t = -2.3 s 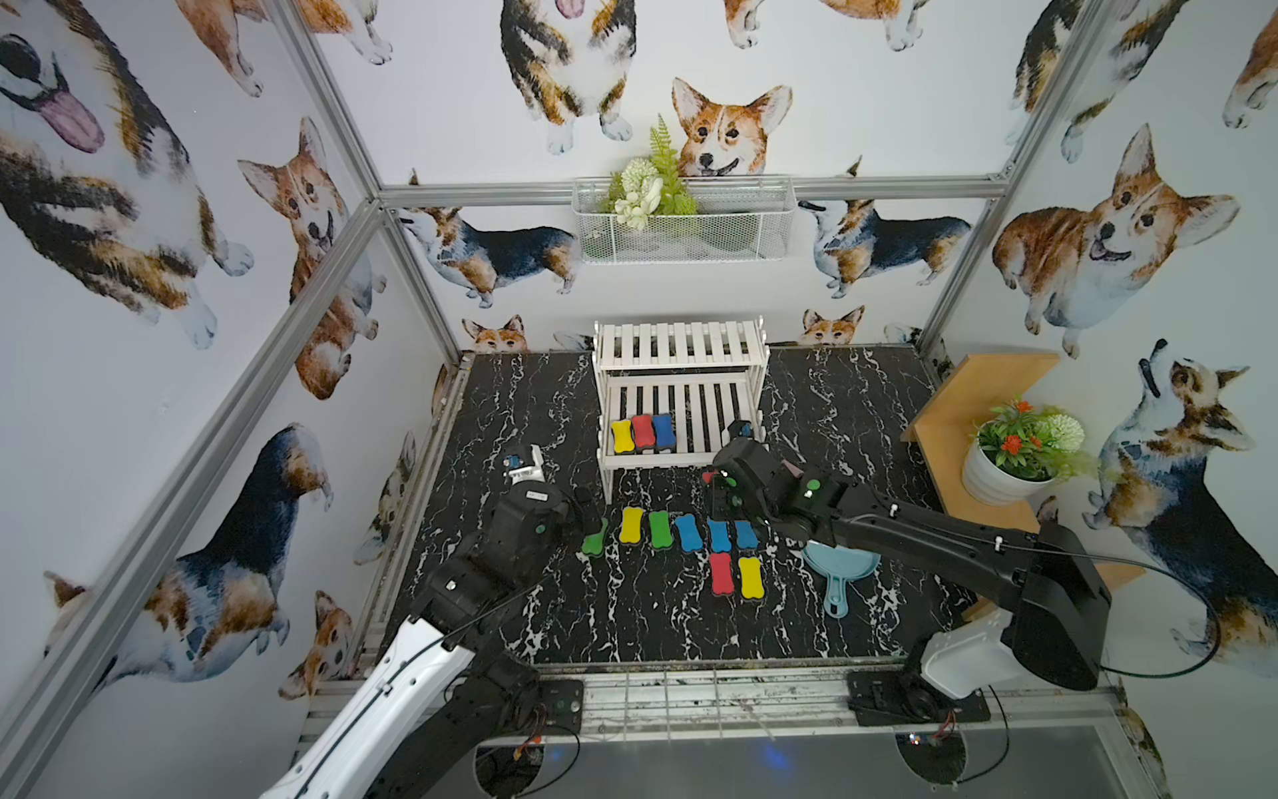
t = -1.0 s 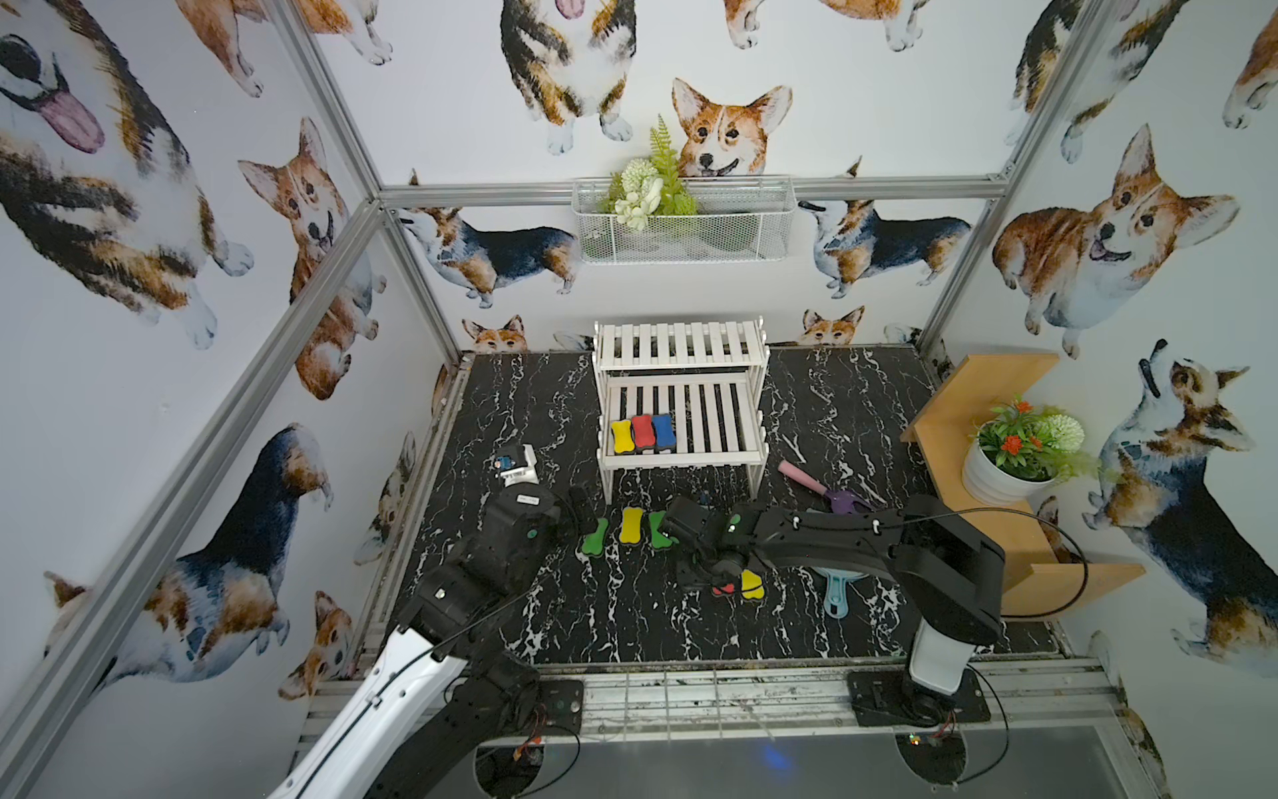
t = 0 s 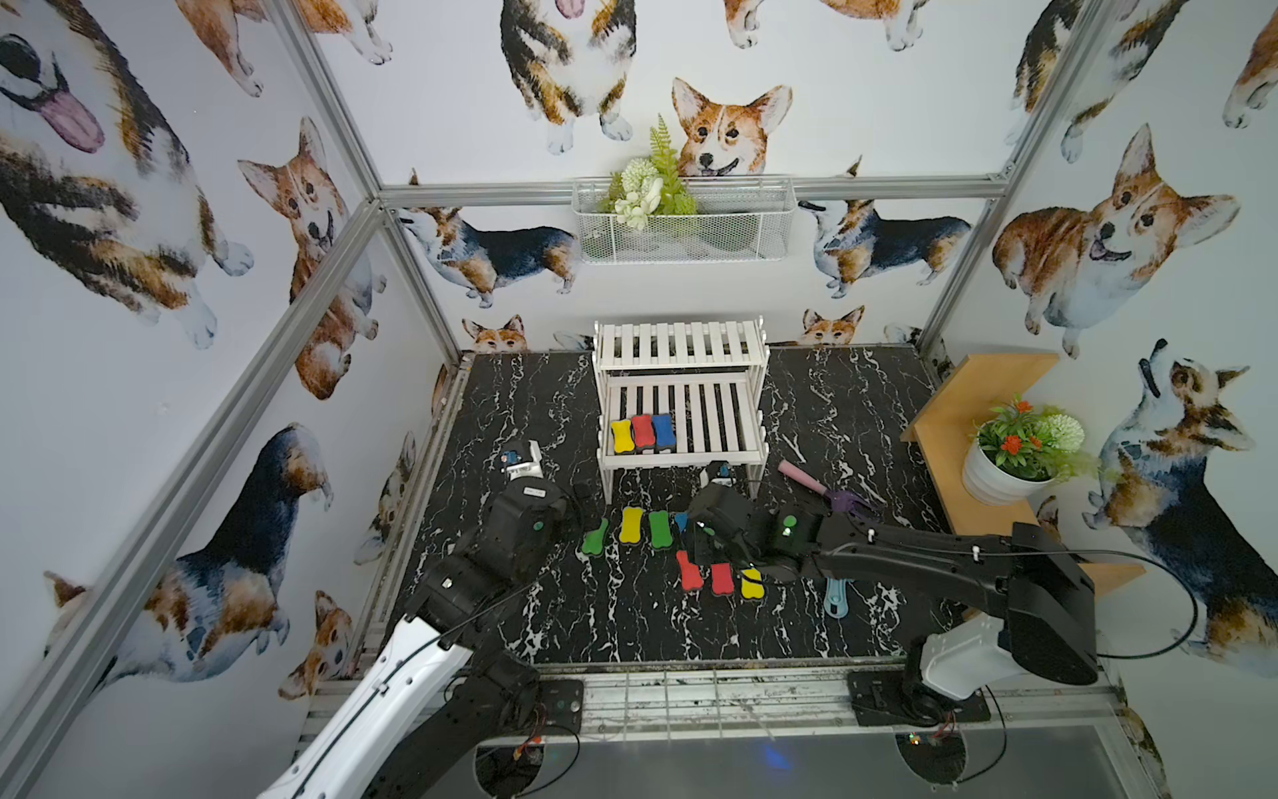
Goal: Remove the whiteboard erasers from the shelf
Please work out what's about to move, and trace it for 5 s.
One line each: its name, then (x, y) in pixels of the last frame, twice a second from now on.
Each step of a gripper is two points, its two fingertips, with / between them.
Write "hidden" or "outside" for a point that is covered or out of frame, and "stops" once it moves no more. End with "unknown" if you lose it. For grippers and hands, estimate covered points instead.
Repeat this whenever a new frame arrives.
left gripper: (539, 495)/(585, 499) (580, 475)/(623, 481) (640, 452)/(677, 455) (651, 435)/(685, 437) (651, 431)/(684, 433) (651, 431)/(683, 433) (649, 429)/(681, 433) (651, 430)/(678, 433) (655, 431)/(675, 431) (654, 435)/(674, 437) (648, 499)/(669, 502)
right gripper: (685, 547)/(717, 541) (741, 529)/(771, 521) (774, 525)/(801, 516) (786, 527)/(812, 517) (788, 524)/(815, 514) (786, 521)/(814, 511) (785, 517)/(813, 507) (788, 518)/(816, 508) stops

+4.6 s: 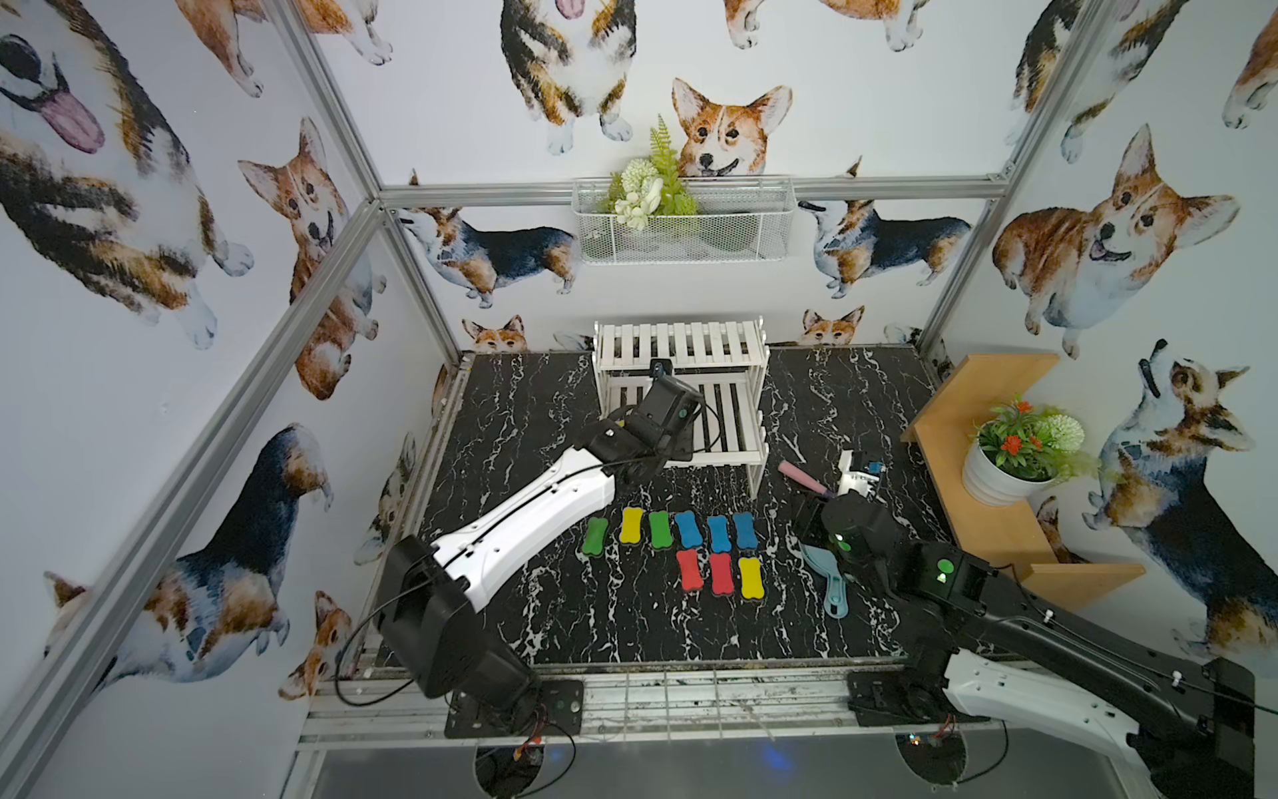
left gripper: (653, 437)/(673, 439) (647, 521)/(668, 524) (644, 577)/(666, 581) (643, 562)/(675, 567) (629, 474)/(663, 479) (628, 441)/(661, 443) (629, 435)/(661, 437) stops

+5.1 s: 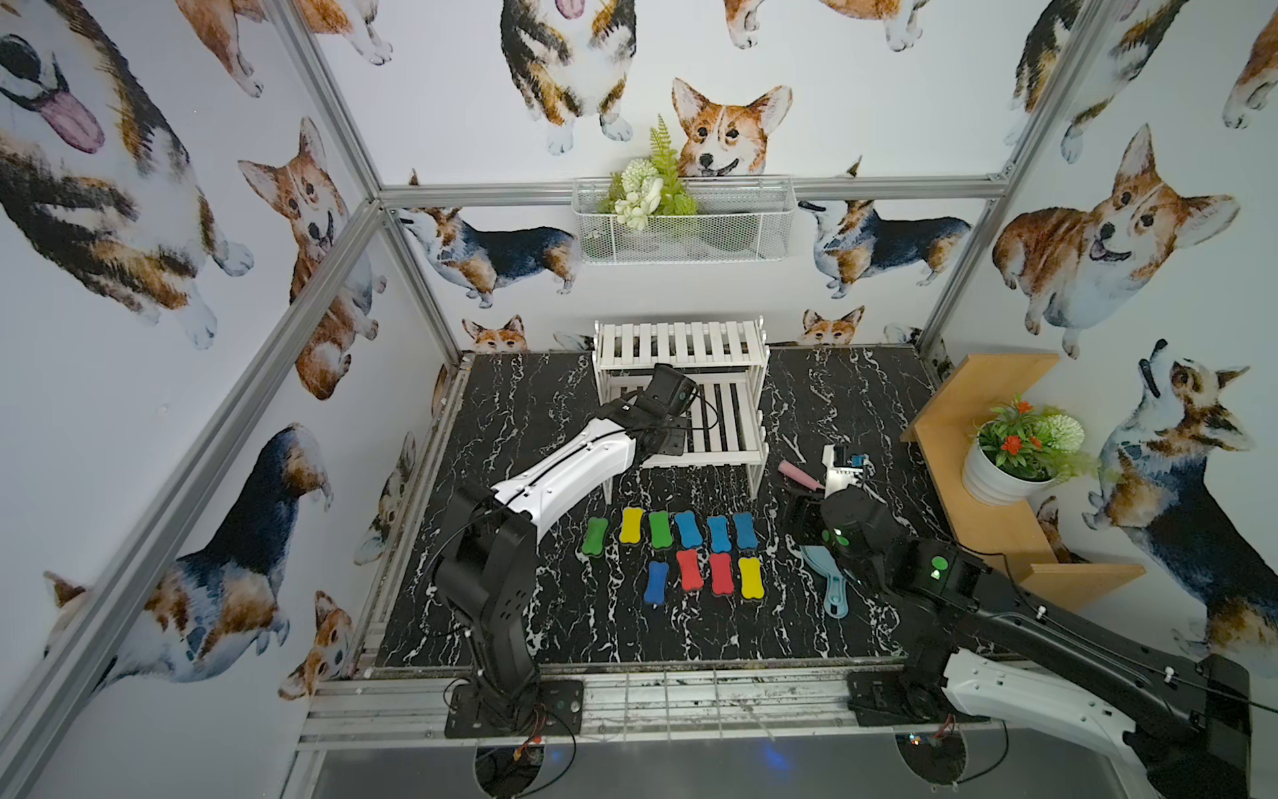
left gripper: (633, 431)/(655, 431) (631, 470)/(653, 472) (609, 581)/(631, 585) (619, 575)/(641, 579) (616, 560)/(646, 566) (607, 474)/(641, 477) (606, 448)/(640, 450) (608, 441)/(640, 443) (609, 433)/(641, 435) (612, 433)/(642, 435) (620, 431)/(650, 434)

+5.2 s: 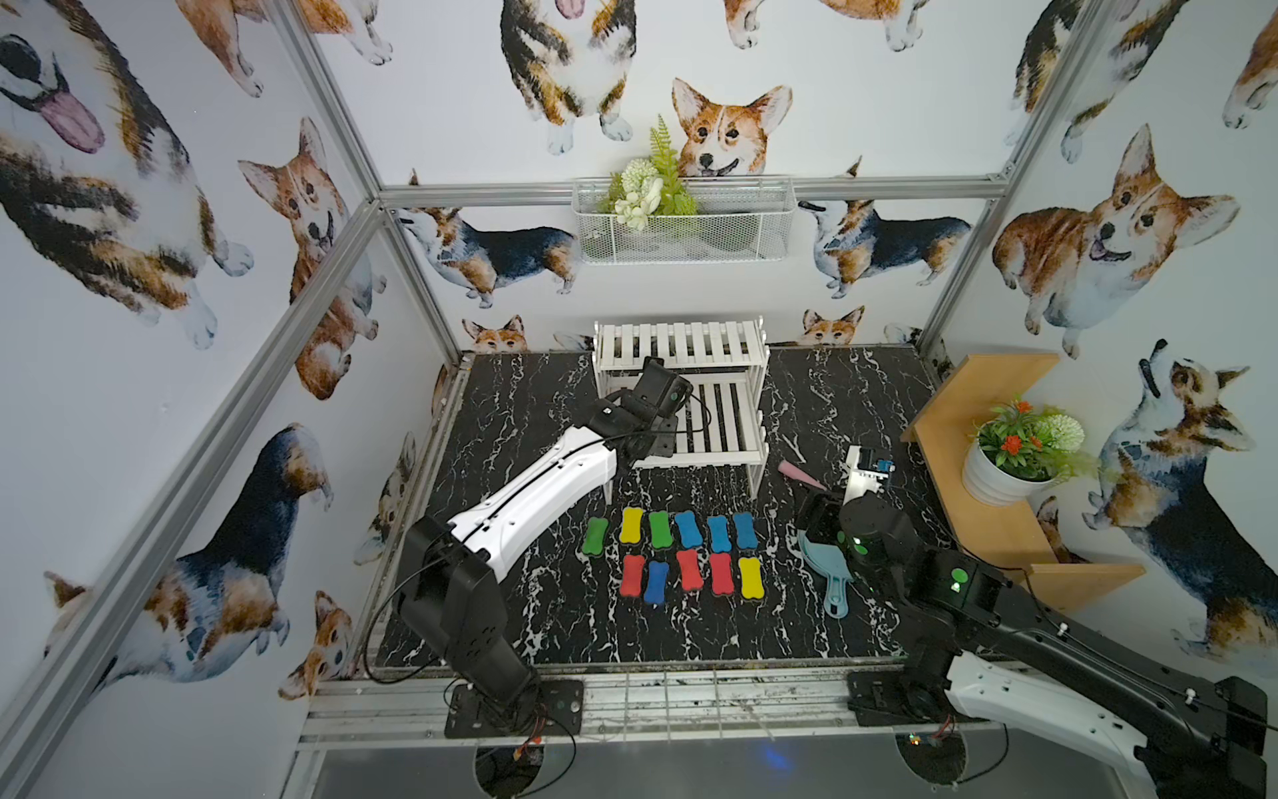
left gripper: (625, 429)/(655, 433) (611, 431)/(643, 435) (613, 434)/(633, 434) (601, 468)/(622, 470) (584, 547)/(606, 551) (590, 581)/(612, 585) (583, 563)/(609, 567) (562, 516)/(599, 521) (498, 475)/(560, 475) (488, 491)/(563, 482) (489, 493)/(563, 479)
right gripper: (803, 511)/(831, 501) (805, 511)/(833, 501) (807, 511)/(835, 501) (807, 511)/(835, 501) (807, 511)/(835, 501) (807, 511)/(835, 501) (805, 511)/(833, 499) (796, 509)/(823, 492) (796, 506)/(816, 482) (803, 506)/(819, 478) (815, 494)/(840, 472)

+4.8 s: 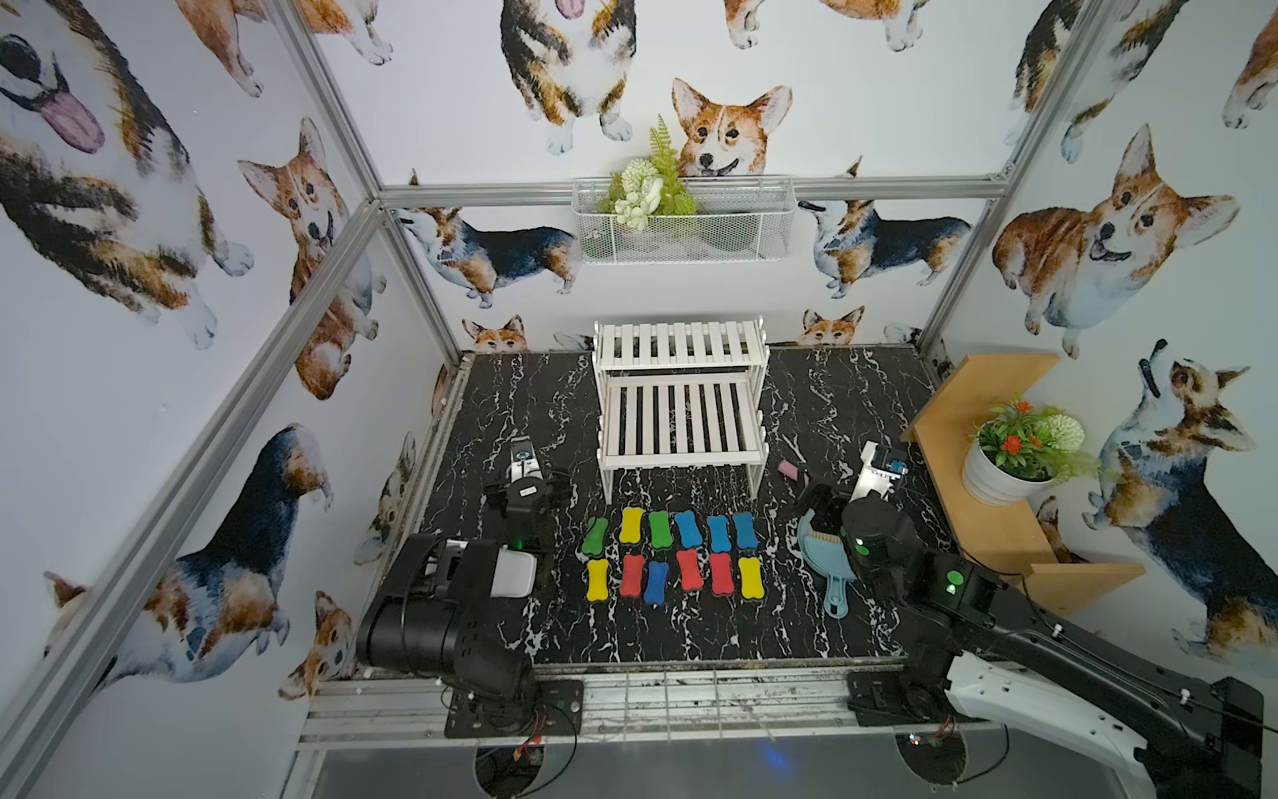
right gripper: (803, 503)/(821, 475) (833, 479)/(870, 467) (841, 478)/(893, 475) (842, 485)/(898, 483) (847, 489)/(905, 487) stops

